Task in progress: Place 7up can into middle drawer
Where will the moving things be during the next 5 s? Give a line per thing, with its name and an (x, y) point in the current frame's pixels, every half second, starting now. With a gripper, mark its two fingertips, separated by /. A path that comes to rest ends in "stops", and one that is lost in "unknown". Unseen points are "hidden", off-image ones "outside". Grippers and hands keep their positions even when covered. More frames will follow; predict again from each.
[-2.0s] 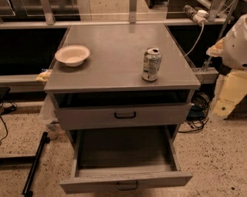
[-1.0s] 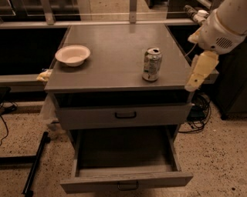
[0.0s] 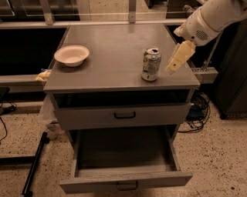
silver 7up can: (152, 64) (152, 64) (152, 64) (152, 64) (152, 64) (151, 64) (155, 67) (161, 72) (169, 80) (167, 99) (163, 121)
robot gripper with yellow fingers: (169, 72)/(174, 32) (161, 73)/(168, 35) (153, 73)/(161, 38) (147, 73)/(155, 42) (144, 69)/(149, 50) (144, 68)/(149, 49) (148, 70)/(153, 51) (154, 76)/(159, 55) (161, 85)/(167, 60) (159, 104)/(163, 82) (157, 127)/(159, 106)

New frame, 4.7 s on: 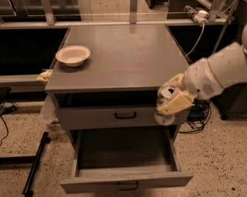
silver 7up can: (166, 105) (162, 129) (160, 139) (157, 142) (152, 145) (148, 148) (145, 152) (145, 152) (144, 153) (143, 154) (143, 155)
robot gripper with yellow fingers: (159, 111)/(162, 89) (156, 135)/(157, 115) (154, 145)/(155, 126) (152, 149)/(152, 130) (147, 153)/(147, 134) (142, 155)/(143, 138) (140, 159)/(140, 142) (140, 159)/(141, 142) (140, 160)/(140, 143) (139, 161)/(140, 145) (138, 162)/(139, 146)

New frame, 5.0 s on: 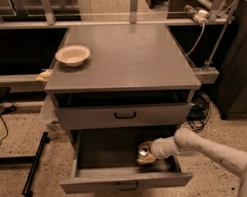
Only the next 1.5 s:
robot gripper with yellow fingers: (138, 162)/(139, 146) (138, 162)/(139, 146) (139, 162)/(139, 146) (141, 169)/(144, 138)

